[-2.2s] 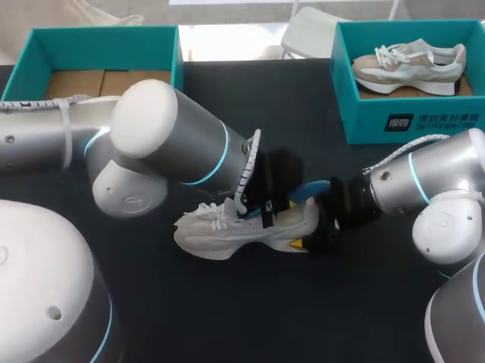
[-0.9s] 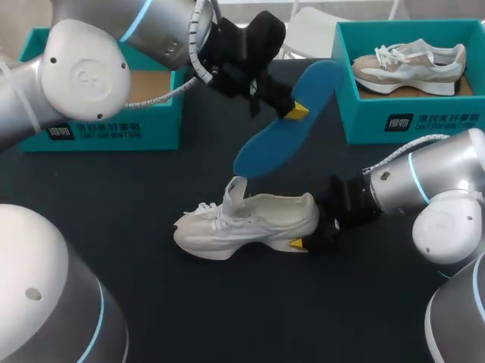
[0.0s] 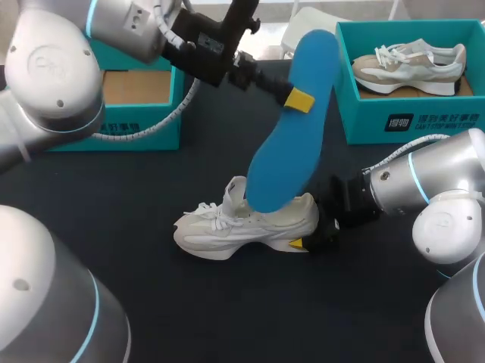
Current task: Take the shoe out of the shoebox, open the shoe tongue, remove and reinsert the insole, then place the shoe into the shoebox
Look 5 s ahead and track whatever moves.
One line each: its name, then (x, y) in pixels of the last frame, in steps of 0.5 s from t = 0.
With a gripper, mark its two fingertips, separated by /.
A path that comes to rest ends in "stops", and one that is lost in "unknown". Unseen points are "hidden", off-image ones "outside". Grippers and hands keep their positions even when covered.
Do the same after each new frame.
blue and black insole: (293, 127) (292, 118) (292, 103) (293, 116) (301, 142) (301, 151) stops
robot's left gripper: (310, 108)/(310, 109) (306, 82)/(306, 81) (301, 71)/(301, 71) (305, 79)/(305, 79) (316, 104)/(316, 103) (315, 110)/(315, 108) (312, 113)/(312, 112) stops
robot's right gripper: (291, 247)/(290, 218) (291, 247)/(290, 218) (291, 247)/(290, 218) (291, 247)/(290, 218) (291, 247)/(290, 218) (291, 247)/(290, 218) (291, 247)/(290, 218) (293, 248)/(292, 215) (300, 242)/(300, 209) (305, 237)/(308, 204) (306, 231)/(313, 197)

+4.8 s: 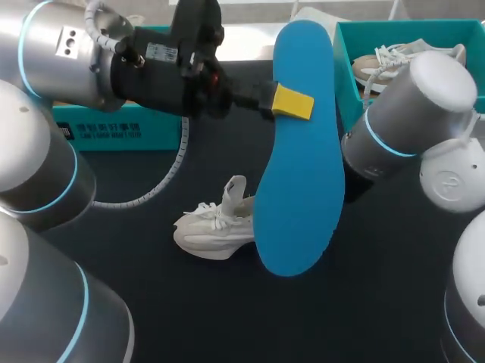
white sneaker: (246, 225) (246, 225) (246, 225) (246, 225) (246, 225) (246, 225) (246, 225) (246, 223) (248, 218) (257, 203) (261, 202)
robot's right gripper: (305, 234)/(310, 200) (308, 229)/(315, 194) (306, 228)/(313, 194) (305, 228)/(313, 194) (306, 229)/(313, 194) (285, 215)/(289, 182) (270, 213)/(274, 190) (267, 216)/(269, 204) (274, 217)/(274, 216) (282, 213)/(283, 213) (285, 212)/(285, 212)

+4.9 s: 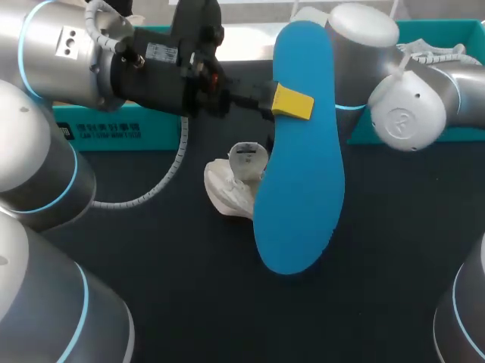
white sneaker: (260, 203) (267, 197) (273, 195) (278, 201) (275, 210) (272, 216) stops
robot's right gripper: (285, 212)/(286, 211) (285, 211)/(286, 211) (290, 217)/(292, 218) (295, 219)/(297, 220) (291, 224)/(292, 224) (290, 232)/(292, 232) (274, 230)/(294, 232) (274, 211)/(307, 222) (280, 187)/(307, 204) (297, 151)/(309, 178) (314, 137)/(319, 167)

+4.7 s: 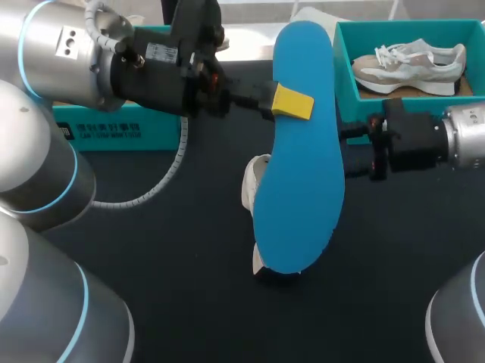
blue and black insole: (300, 154) (297, 140) (295, 126) (286, 113) (274, 110) (258, 124) (242, 137) (227, 133) (246, 163) (261, 160) (275, 157)
robot's left gripper: (311, 113)/(311, 112) (311, 113)/(311, 112) (299, 111)/(299, 111) (286, 111)/(285, 113) (272, 111)/(271, 114) (242, 128)/(241, 131) (237, 149)/(237, 152) (224, 152)/(224, 153) (246, 179)/(247, 180) (276, 181)/(276, 183) (287, 174)/(287, 176)
robot's right gripper: (309, 145)/(315, 174) (314, 138)/(319, 168) (315, 139)/(320, 168) (315, 138)/(320, 168) (315, 139)/(320, 169) (315, 138)/(320, 168) (315, 138)/(320, 168) (316, 129)/(320, 161) (303, 128)/(305, 160) (292, 128)/(295, 153) (286, 137)/(286, 144)

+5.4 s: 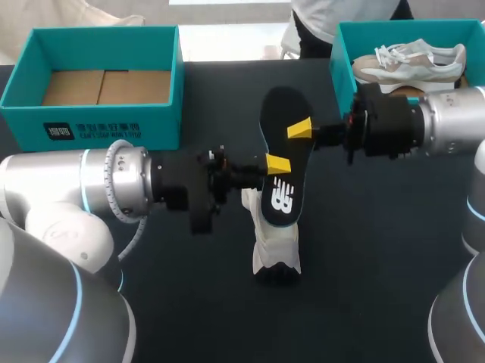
blue and black insole: (286, 154) (288, 161) (290, 168) (288, 167) (285, 164) (284, 162) (285, 162) (286, 161) (287, 163) (287, 165) (287, 167)
robot's left gripper: (289, 171)/(288, 176) (266, 124)/(253, 156) (267, 119)/(233, 140) (276, 131)/(231, 148) (279, 128)/(226, 146) (297, 130)/(240, 139) (300, 133)/(245, 137) (311, 130)/(255, 137) (284, 134)/(232, 145) (257, 135)/(212, 159) (250, 130)/(217, 164)
robot's right gripper: (287, 139)/(287, 141) (295, 149)/(295, 151) (292, 157)/(293, 158) (290, 150)/(290, 152) (286, 149)/(287, 151) (285, 147)/(285, 149) (286, 145)/(286, 146) (287, 146)/(287, 147) (290, 146)/(290, 148) (292, 148)/(292, 150) (290, 151)/(290, 152)

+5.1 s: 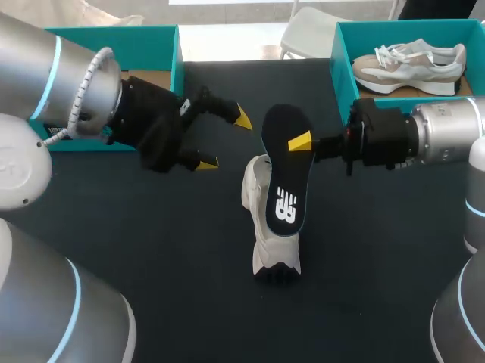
blue and black insole: (287, 168) (281, 171) (274, 173) (266, 176) (263, 176) (262, 177) (260, 176) (258, 175) (249, 178) (229, 170) (223, 168)
robot's left gripper: (248, 130)/(218, 164) (244, 134)/(226, 167) (254, 134)/(247, 168) (260, 144)/(258, 160) (263, 142)/(262, 151) (267, 143)/(266, 149) (271, 147)/(270, 152) (267, 145)/(267, 148) (262, 154)/(262, 157) (246, 151)/(245, 155) (239, 150)/(239, 154)
robot's right gripper: (289, 152)/(289, 153) (286, 153)/(286, 155) (277, 156)/(277, 158) (269, 159)/(269, 160) (266, 160)/(266, 162) (263, 160)/(264, 162) (262, 160)/(263, 162) (261, 159)/(261, 163) (280, 155)/(287, 174) (291, 157)/(302, 163) (297, 159)/(310, 155)

